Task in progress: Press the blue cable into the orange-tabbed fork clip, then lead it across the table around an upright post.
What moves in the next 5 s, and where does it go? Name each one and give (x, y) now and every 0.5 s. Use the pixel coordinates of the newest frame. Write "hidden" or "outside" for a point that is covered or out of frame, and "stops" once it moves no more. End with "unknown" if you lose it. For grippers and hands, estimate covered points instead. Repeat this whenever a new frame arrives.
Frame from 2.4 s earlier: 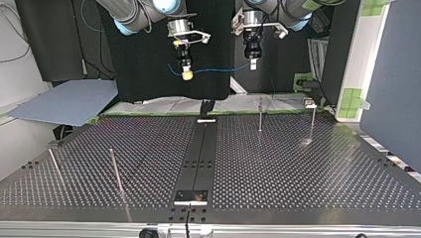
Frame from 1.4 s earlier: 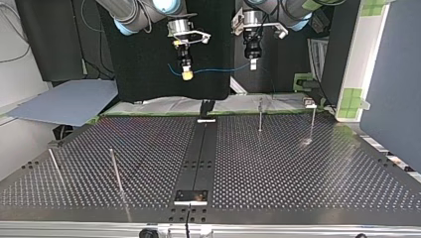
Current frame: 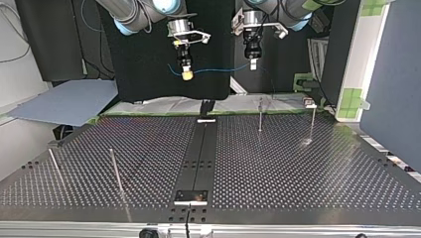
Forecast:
blue cable: (225, 70) (225, 70) (225, 70) (226, 69) (227, 66) (229, 60) (231, 60) (231, 68) (232, 78) (233, 86) (234, 89)
robot's left gripper: (253, 69) (253, 69) (253, 69) (253, 69) (253, 69) (259, 57) (259, 57) (260, 62) (260, 76) (268, 81) (277, 90)
robot's right gripper: (188, 76) (188, 76) (188, 76) (190, 72) (191, 66) (191, 66) (192, 65) (192, 76) (195, 90) (197, 92) (199, 92)

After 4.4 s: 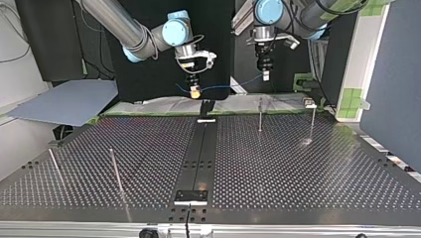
blue cable: (233, 85) (234, 88) (235, 91) (236, 93) (237, 96) (238, 97) (237, 99) (237, 99) stops
robot's left gripper: (266, 79) (274, 88) (277, 85) (272, 91) (275, 98) (277, 100) (277, 103) (275, 102) (278, 100) (277, 102) (276, 108)
robot's right gripper: (196, 93) (199, 91) (200, 96) (200, 97) (198, 97) (199, 99) (196, 100) (195, 99) (195, 99) (196, 99) (193, 101)

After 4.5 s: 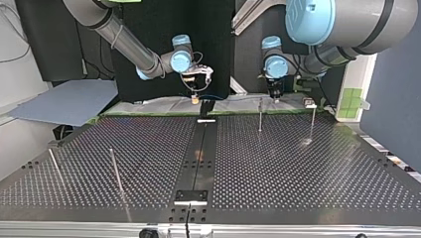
robot's left gripper: (277, 102) (276, 108) (277, 116) (280, 118) (281, 114) (275, 99) (274, 97) (268, 97) stops
robot's right gripper: (196, 99) (193, 101) (190, 108) (188, 113) stops

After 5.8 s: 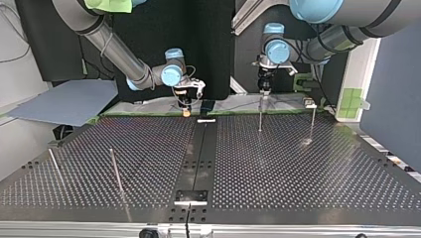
robot's left gripper: (264, 96) (262, 95) (258, 92) (255, 96) (251, 101) (247, 99) (243, 102) (238, 106) (238, 107) (243, 109) (246, 107)
robot's right gripper: (188, 111) (188, 111) (188, 111) (187, 111) (188, 112) (193, 113) (194, 112) (198, 112) stops

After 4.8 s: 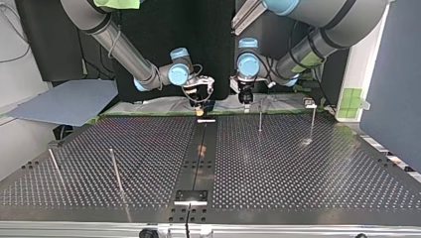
blue cable: (240, 108) (240, 109) (240, 110) (239, 110) (239, 110) (239, 110) (237, 112) (234, 115) (230, 120) (225, 128) (221, 135)
robot's left gripper: (246, 109) (246, 108) (244, 112) (245, 113) (245, 115) (246, 115) (245, 114) (240, 115) (233, 125) (228, 132) (226, 138)
robot's right gripper: (200, 110) (201, 110) (200, 110) (198, 111) (197, 111) (197, 110) (197, 110) (195, 117) (190, 127) (184, 140) (178, 147)

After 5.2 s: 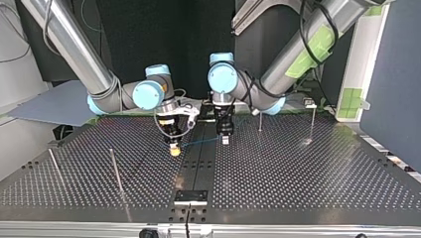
blue cable: (220, 137) (215, 145) (210, 153) (202, 162) (192, 174) (182, 185) (173, 190) (163, 192) (152, 194) (141, 194) (135, 193)
robot's left gripper: (226, 143) (223, 151) (221, 158) (219, 164) (213, 177) (207, 192) (203, 193) (195, 198) (183, 196) (175, 200) (160, 189)
robot's right gripper: (176, 149) (169, 157) (163, 166) (147, 177) (134, 179) (119, 184) (106, 185) (94, 186) (81, 185) (70, 185) (60, 183)

